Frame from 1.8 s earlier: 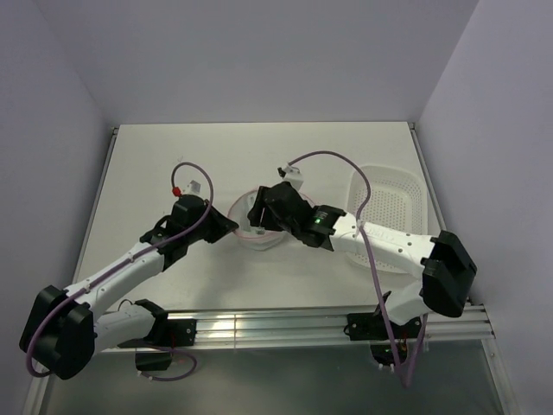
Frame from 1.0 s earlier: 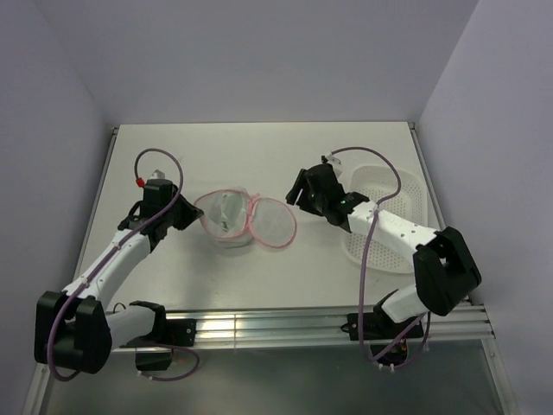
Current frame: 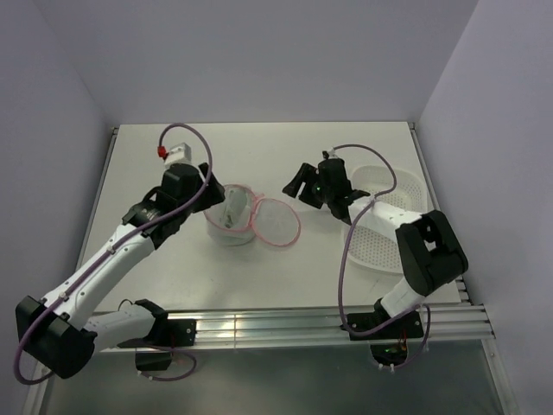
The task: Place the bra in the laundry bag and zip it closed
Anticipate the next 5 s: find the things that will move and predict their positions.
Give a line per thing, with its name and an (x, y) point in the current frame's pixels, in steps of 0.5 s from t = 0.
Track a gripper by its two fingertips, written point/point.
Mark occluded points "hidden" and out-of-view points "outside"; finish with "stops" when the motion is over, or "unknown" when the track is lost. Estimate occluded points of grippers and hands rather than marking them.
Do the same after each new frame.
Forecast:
robot's left gripper: (202, 196)/(222, 189) (239, 225)/(265, 236) (263, 231)/(278, 250) (271, 232)/(281, 253) (269, 224)/(279, 243) (272, 222)/(279, 232) (281, 214)/(281, 214) (266, 196)/(266, 196) (252, 213)/(252, 213) (239, 210)/(239, 210) (236, 225)/(236, 225)
robot's right gripper: (284, 190)/(299, 197) (309, 171)/(325, 181) (331, 167)/(345, 178) (343, 169)/(356, 181) (343, 174)/(357, 186) (344, 176)/(357, 187) (345, 175)/(358, 187) (339, 179)/(353, 189) (292, 208)/(306, 215) (278, 211)/(289, 219) (270, 223)/(279, 233)

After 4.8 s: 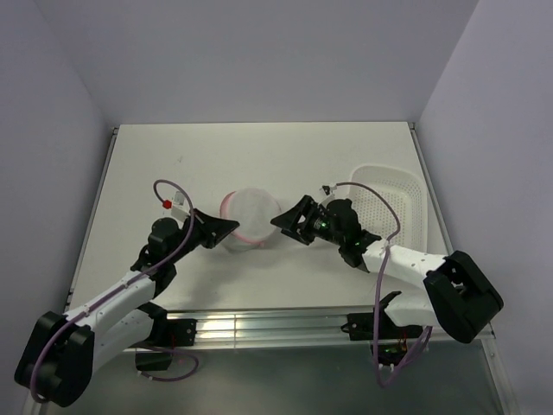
robot's left gripper: (237, 223)/(237, 223) (231, 222)/(231, 222) (229, 225)/(229, 225) (229, 226)/(229, 226) (227, 216)/(227, 216) (205, 209)/(216, 201) (243, 235)/(251, 235) (249, 247)/(260, 247) (252, 240)/(262, 240) (250, 234)/(259, 235) (252, 234)/(256, 234)
robot's right gripper: (272, 221)/(281, 230) (268, 226)/(276, 236) (262, 225)/(269, 235) (261, 223)/(264, 229) (263, 225)/(263, 225) (263, 226)/(263, 226) (259, 222)/(259, 222) stops

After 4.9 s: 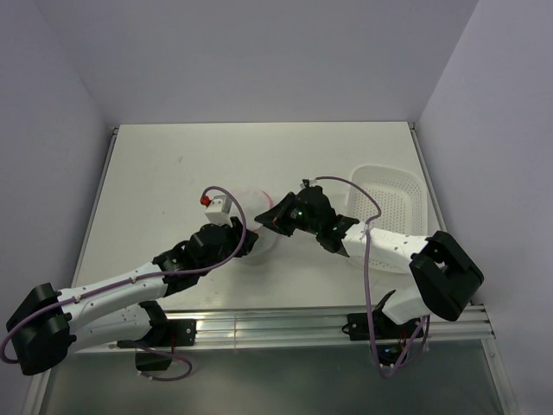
white mesh laundry bag with pink zipper: (249, 222) (248, 223) (247, 223) (245, 222) (252, 221) (270, 225) (270, 223) (271, 225) (266, 224) (259, 220) (249, 213)
robot's left gripper: (251, 234)/(257, 234) (253, 233)/(253, 233) (243, 238)/(243, 238) (233, 239)/(233, 239) (246, 240)/(246, 240) (259, 235)/(259, 235) (258, 232)/(258, 232) (264, 239)/(264, 239) (264, 242)/(264, 242) (259, 243)/(259, 243) (239, 233)/(239, 233)
robot's right gripper: (256, 220)/(256, 220) (256, 220)/(256, 220) (258, 220)/(258, 220) (259, 209)/(259, 209) (258, 191)/(274, 200) (282, 214)/(298, 224) (300, 210)/(317, 223) (273, 235)/(287, 250) (261, 229)/(271, 244) (263, 232)/(263, 232) (261, 210)/(261, 210)

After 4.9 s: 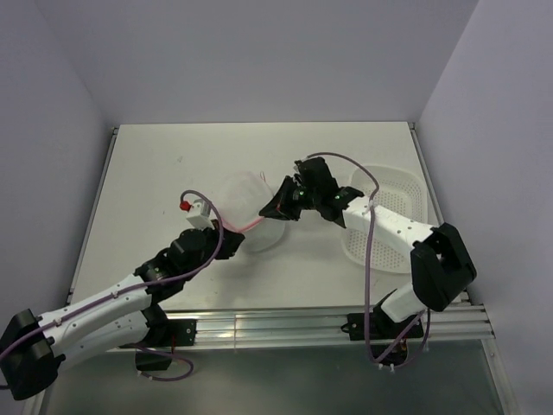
robot's left gripper: (243, 235)/(243, 235) (230, 226)/(230, 226) (246, 234)/(246, 234) (252, 231)/(252, 231) (261, 233)/(261, 233) (260, 233)/(260, 233) (245, 229)/(245, 229) (234, 222)/(234, 222) (238, 229)/(238, 229) (246, 224)/(246, 224) (247, 224)/(247, 224)
robot's right gripper: (262, 213)/(262, 213) (253, 187)/(253, 187) (259, 169)/(270, 172) (275, 206)/(287, 212) (257, 220)/(267, 228) (256, 225)/(256, 225) (258, 210)/(258, 210) (250, 191)/(250, 191) (260, 165)/(270, 168) (269, 193)/(281, 197) (250, 219)/(260, 223)

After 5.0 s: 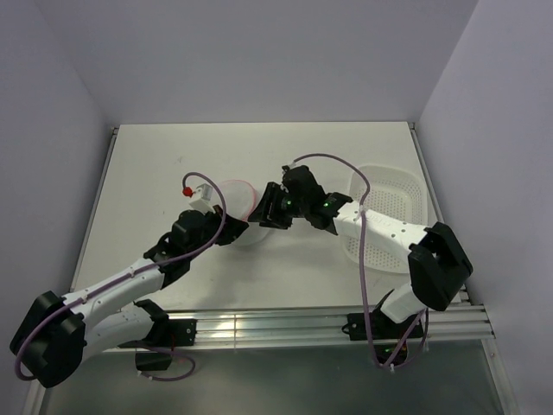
white mesh laundry bag with pink zipper: (240, 213) (240, 213) (239, 213) (240, 211) (245, 206) (244, 202) (233, 208) (229, 208) stops
robot's left gripper: (247, 223)/(247, 223) (246, 224)/(246, 224) (246, 224)/(246, 224) (241, 225)/(241, 225) (229, 228)/(229, 228) (218, 224)/(218, 224) (236, 229)/(236, 229) (242, 222)/(242, 222) stops
robot's right gripper: (249, 218)/(260, 223) (246, 212)/(255, 217) (247, 210)/(247, 210) (247, 211)/(247, 211) (263, 195)/(263, 195) (259, 182)/(259, 182) (245, 166)/(258, 167) (249, 205)/(262, 206) (240, 207)/(254, 209) (235, 204)/(246, 205) (237, 205)/(237, 205)

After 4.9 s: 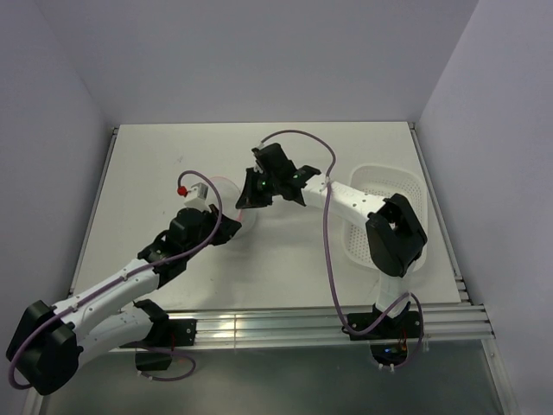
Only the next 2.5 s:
white mesh laundry bag with pink zipper: (228, 207) (227, 202) (228, 201) (231, 203) (236, 212) (238, 214)
robot's left gripper: (239, 223)/(239, 223) (224, 224)/(224, 224) (222, 223)/(222, 223) (209, 229)/(226, 221) (195, 201)/(220, 192) (189, 194)/(216, 187)
robot's right gripper: (238, 206)/(238, 206) (239, 197)/(239, 197) (239, 198)/(239, 198) (240, 193)/(247, 195) (242, 174)/(266, 179) (296, 167)/(322, 172)

